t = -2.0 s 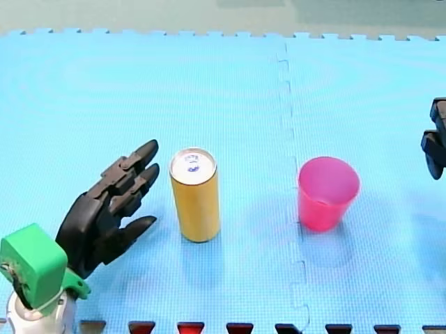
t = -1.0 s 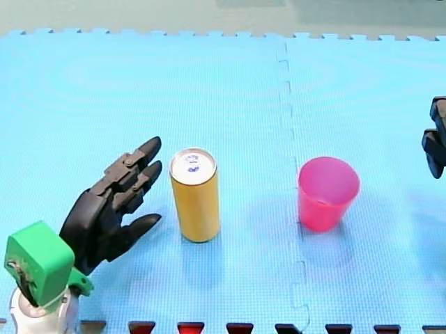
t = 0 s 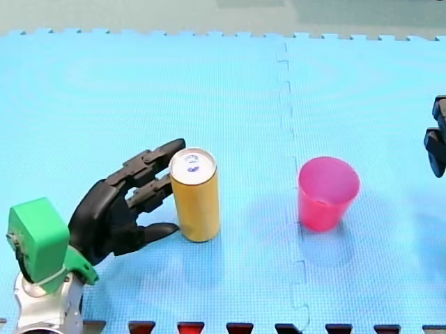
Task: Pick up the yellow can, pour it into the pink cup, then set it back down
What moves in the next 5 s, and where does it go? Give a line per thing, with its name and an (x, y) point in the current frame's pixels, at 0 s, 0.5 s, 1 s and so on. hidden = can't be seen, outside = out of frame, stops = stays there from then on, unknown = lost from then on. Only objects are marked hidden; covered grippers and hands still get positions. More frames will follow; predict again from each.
yellow can: (196, 195) (196, 195) (196, 195) (196, 195) (196, 195) (198, 196) (200, 198) (203, 198) (202, 184) (197, 179) (208, 140)
robot's left hand: (183, 196) (200, 190) (201, 187) (199, 184) (204, 180) (213, 189) (216, 193) (220, 187) (217, 182) (210, 180) (219, 136)
robot's right hand: (428, 147) (428, 148) (431, 148) (432, 149) (433, 149) (435, 150) (438, 151) (437, 153) (436, 154) (435, 154) (429, 154)

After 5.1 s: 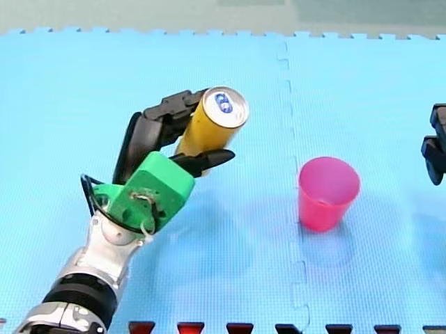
yellow can: (210, 130) (234, 106) (257, 101) (282, 109) (302, 111) (307, 109) (307, 106) (305, 107) (303, 108) (302, 107) (295, 104)
robot's left hand: (222, 135) (243, 115) (262, 109) (293, 112) (303, 113) (296, 113) (295, 110) stops
robot's right hand: (427, 154) (421, 153) (417, 154) (413, 156) (414, 159) (413, 161) (413, 162) (414, 163) (416, 164) stops

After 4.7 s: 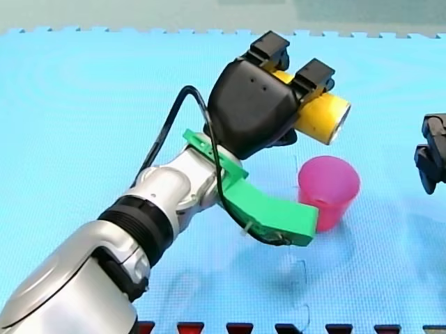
yellow can: (302, 107) (289, 102) (265, 100) (227, 109) (205, 126) (194, 138) (186, 145) (198, 162) (208, 184) (200, 190) (193, 195)
robot's left hand: (290, 109) (292, 106) (259, 101) (226, 100) (215, 130) (205, 135) (200, 143) (208, 154) (219, 184) (218, 191) (209, 196)
robot's right hand: (418, 166) (418, 165) (416, 161) (418, 160) (417, 161) (420, 162) (422, 162) (423, 163) (426, 164) (432, 163) (434, 163)

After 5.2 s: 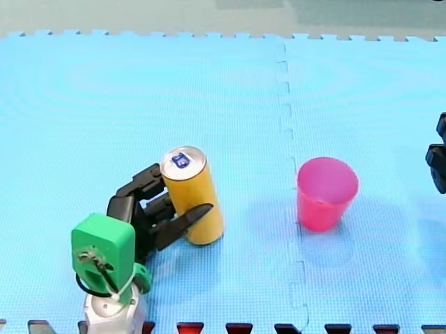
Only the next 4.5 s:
yellow can: (193, 196) (201, 197) (206, 198) (199, 194) stops
robot's left hand: (209, 197) (215, 199) (214, 205) (209, 204) (203, 204) (196, 199) (191, 198) (153, 198) (140, 202) (140, 199)

